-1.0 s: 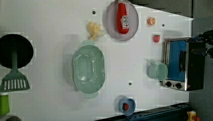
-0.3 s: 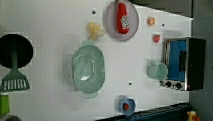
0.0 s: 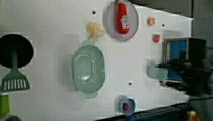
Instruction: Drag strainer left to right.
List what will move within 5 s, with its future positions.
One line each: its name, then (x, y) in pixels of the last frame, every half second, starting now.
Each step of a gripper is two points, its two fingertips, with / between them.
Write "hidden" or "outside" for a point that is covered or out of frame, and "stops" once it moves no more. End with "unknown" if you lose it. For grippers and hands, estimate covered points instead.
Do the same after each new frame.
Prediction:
green oval strainer: (88, 69) (88, 69) (88, 69) (88, 69) (88, 69) (88, 69) (95, 67) (107, 67) (120, 68) (129, 66) (134, 65)
black robot gripper: (155, 67)/(165, 84) (110, 67)/(120, 84) (91, 65)/(95, 83) (91, 60)/(93, 77) (91, 59)/(93, 75) (93, 60)/(95, 76) (100, 59)/(103, 75) (111, 59)/(113, 74) (123, 59)/(124, 73) (131, 59)/(132, 72) (136, 57)/(138, 70)

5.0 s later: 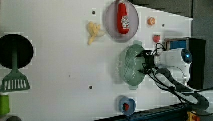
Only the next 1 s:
green oval strainer: (133, 65) (138, 66) (143, 66)
black robot gripper: (135, 56)/(137, 70) (142, 57)/(144, 71) (148, 58)/(150, 71)

